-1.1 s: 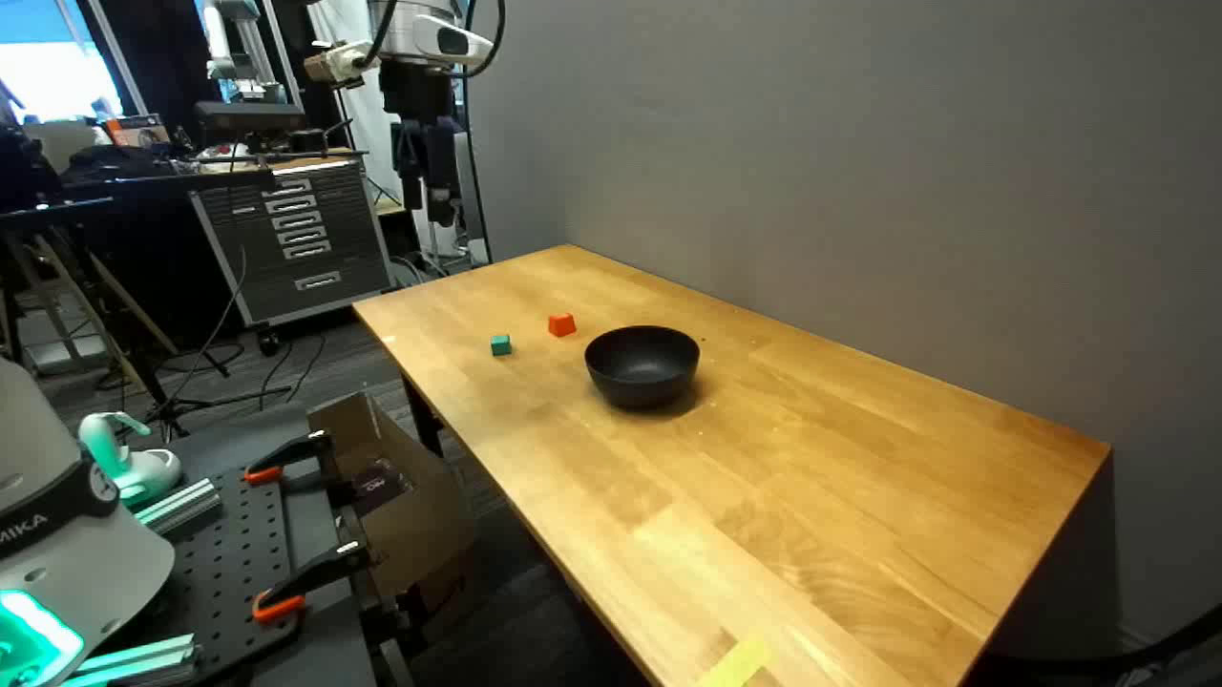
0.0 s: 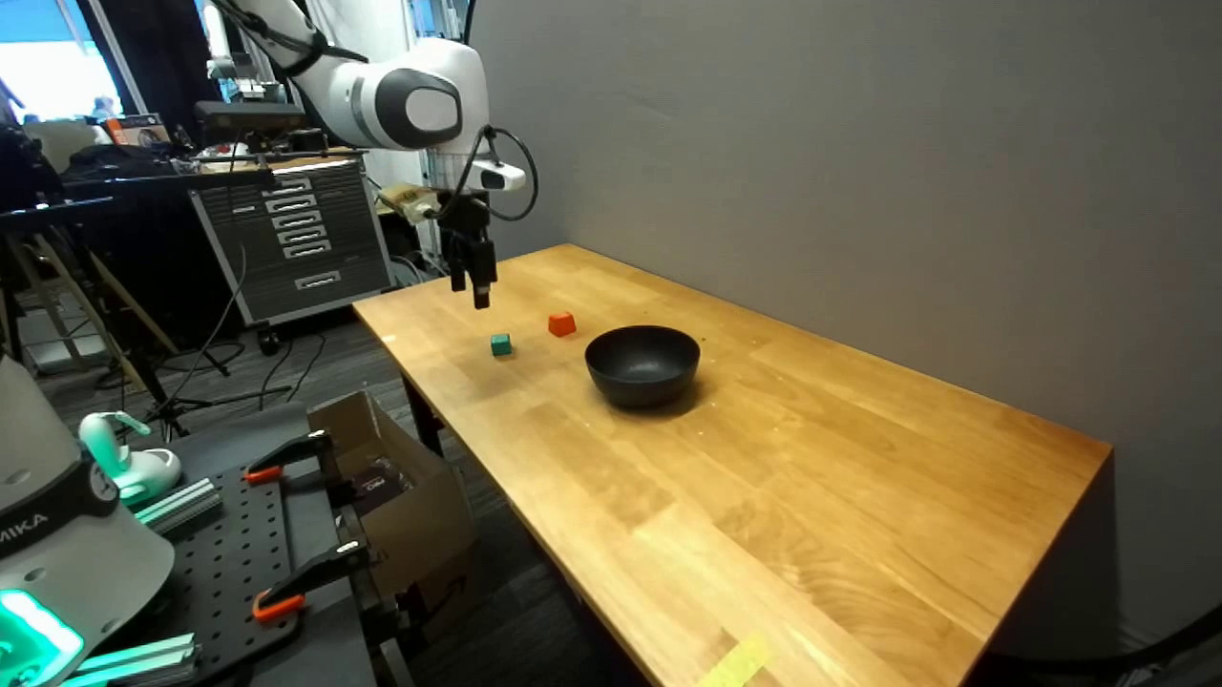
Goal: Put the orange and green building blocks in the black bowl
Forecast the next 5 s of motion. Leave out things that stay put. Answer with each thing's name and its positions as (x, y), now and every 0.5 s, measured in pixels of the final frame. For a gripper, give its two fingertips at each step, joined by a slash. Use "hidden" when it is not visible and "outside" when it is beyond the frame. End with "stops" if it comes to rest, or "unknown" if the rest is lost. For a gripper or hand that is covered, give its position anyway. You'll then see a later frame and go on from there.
green block: (500, 345) (500, 345) (498, 345) (494, 348) (494, 346) (525, 327) (594, 319) (634, 368) (661, 370) stops
gripper: (483, 307)/(460, 291) (509, 345)/(485, 331) (517, 348)/(493, 335) (512, 350)/(501, 344) (506, 355)/(498, 349) (541, 327)/(533, 325) (616, 296)/(607, 299) (622, 299)/(605, 305) (577, 290)/(561, 284) (566, 312)/(549, 300) (558, 332)/(543, 322)

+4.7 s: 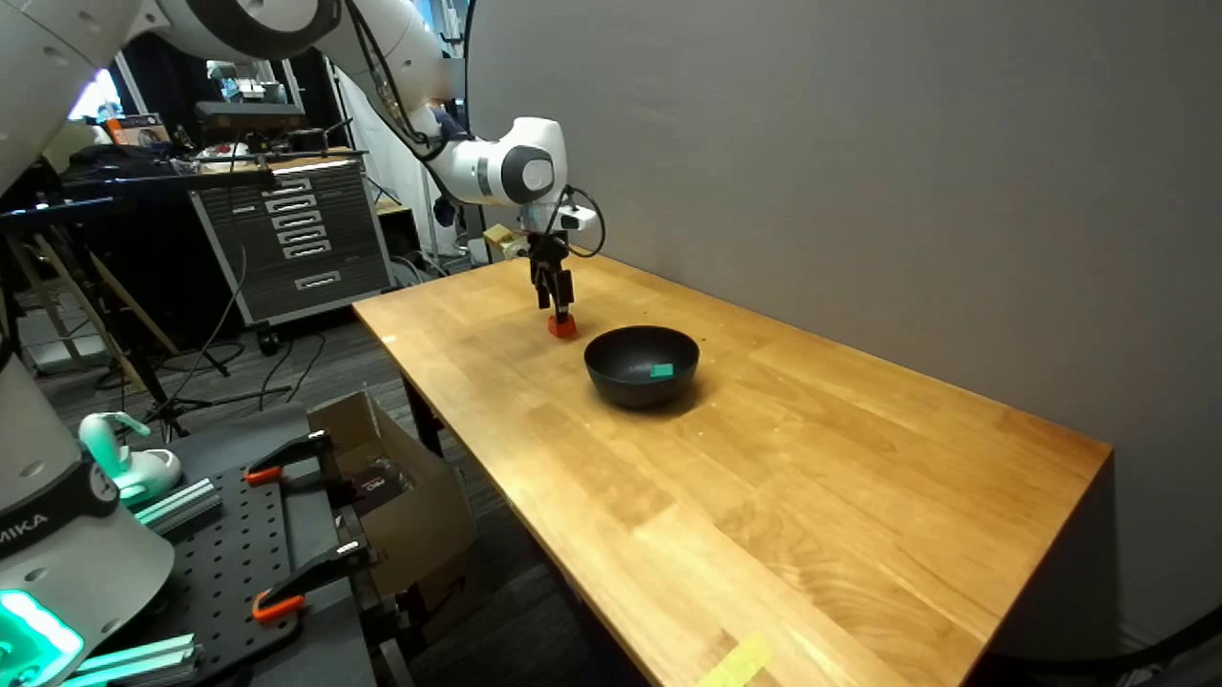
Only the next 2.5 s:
orange block: (561, 324) (578, 318) (595, 312) (611, 323) (628, 347) (644, 371)
gripper: (562, 321)/(545, 308) (559, 329)/(546, 323) (581, 325)/(569, 323) (615, 302)/(605, 302) (598, 303)/(590, 304) (566, 280)/(554, 276)

